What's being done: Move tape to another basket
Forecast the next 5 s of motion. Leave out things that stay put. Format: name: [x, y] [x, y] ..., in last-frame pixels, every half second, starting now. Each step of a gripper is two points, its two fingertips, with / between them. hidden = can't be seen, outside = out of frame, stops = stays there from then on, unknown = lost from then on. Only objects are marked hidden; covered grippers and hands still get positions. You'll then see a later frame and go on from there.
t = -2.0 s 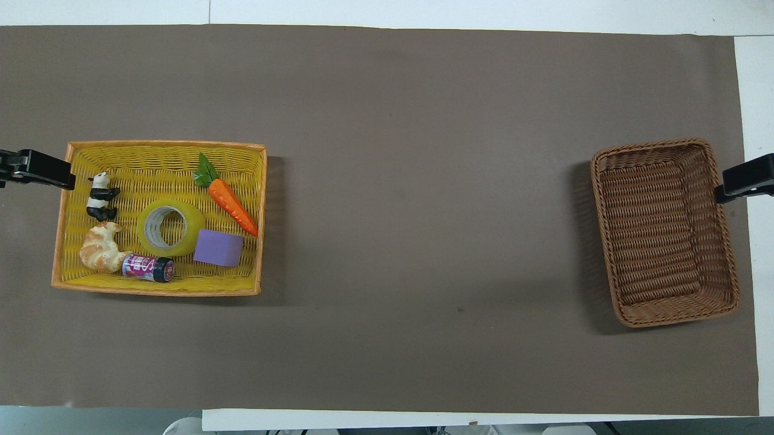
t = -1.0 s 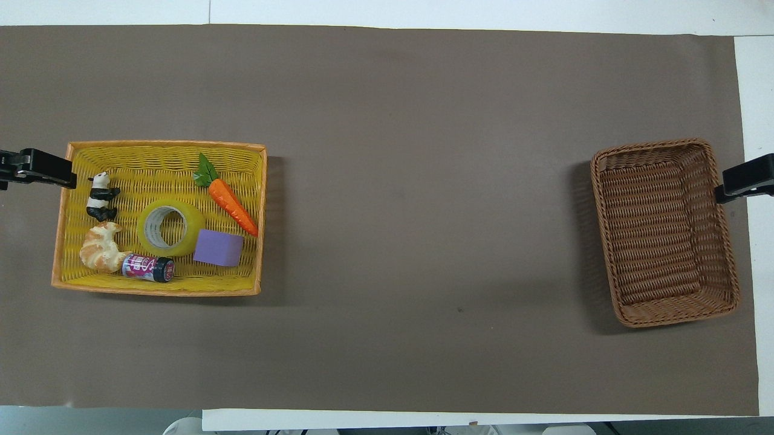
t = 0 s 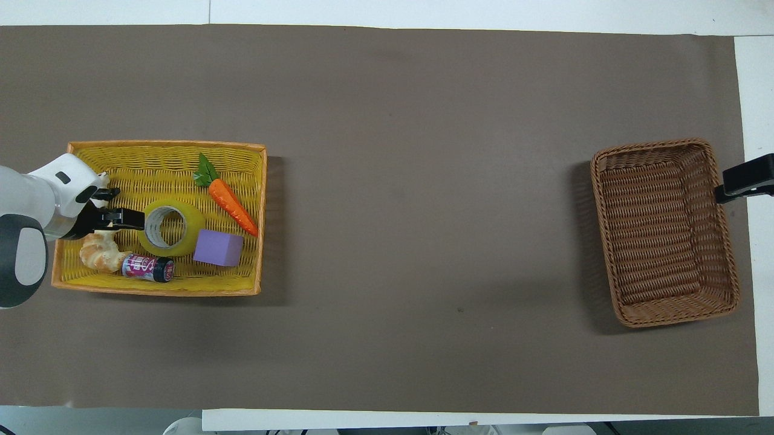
yellow tape roll: [171, 227] [171, 227] [171, 227] [171, 227] [172, 225] [170, 203] [223, 162] [308, 160] [319, 159] stops
robot's left gripper: [137, 223]/[91, 226] [148, 222]/[102, 224] [163, 225]/[120, 225] [170, 228]/[128, 228] [171, 230]/[144, 230] [138, 204]/[127, 204] [224, 164]/[213, 167] [302, 168]/[292, 172] stops
robot's right gripper: outside/[721, 195] outside/[721, 195] outside/[721, 195] outside/[721, 195] outside/[721, 195] outside/[721, 195] outside/[721, 195] outside/[722, 195] [705, 183]/[653, 185] [581, 176]/[558, 165] [471, 154]/[450, 137]

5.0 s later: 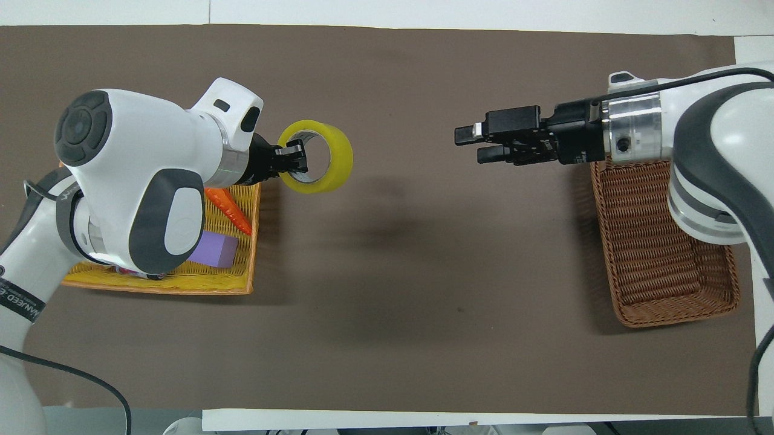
yellow tape roll: [314, 156] [319, 159] [320, 160] [325, 158] [325, 158] [325, 158] [325, 157] [339, 151] [412, 148] [562, 182] [647, 223]
robot's left gripper: [302, 164]/[291, 168] [306, 167]/[296, 170] [306, 166]/[296, 170] [311, 165]/[300, 168] [313, 165]/[303, 168] [312, 164]/[302, 167] [313, 164]/[302, 167] [309, 142]/[271, 156] [198, 127]/[145, 142] [113, 158]/[55, 158] [67, 160]/[10, 163]
robot's right gripper: [477, 155]/[456, 139] [413, 154]/[388, 139] [393, 159]/[365, 150] [370, 161]/[342, 153] [364, 162]/[336, 153] [356, 161]/[337, 154] [354, 160]/[338, 154] [356, 160]/[339, 154] [427, 145]/[418, 136] [606, 190]/[607, 181] [680, 237]/[683, 232]

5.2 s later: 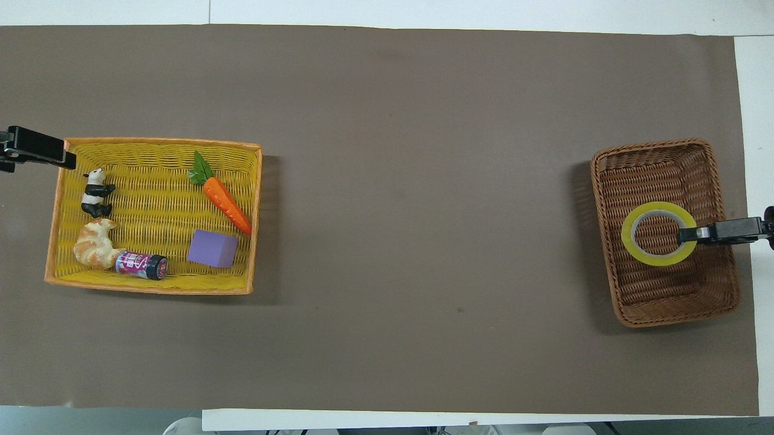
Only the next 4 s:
robot's left gripper: [67, 161]/[10, 164] [67, 172]/[5, 171] [59, 172]/outside stops
robot's right gripper: [677, 238]/[679, 235] [675, 242]/[674, 242] [678, 242]/[677, 243] [686, 242]/[683, 245] [695, 235]/[690, 241] [711, 212]/[697, 225] [735, 192]/[692, 207] [772, 199]/[708, 199] [773, 189]/[707, 190]

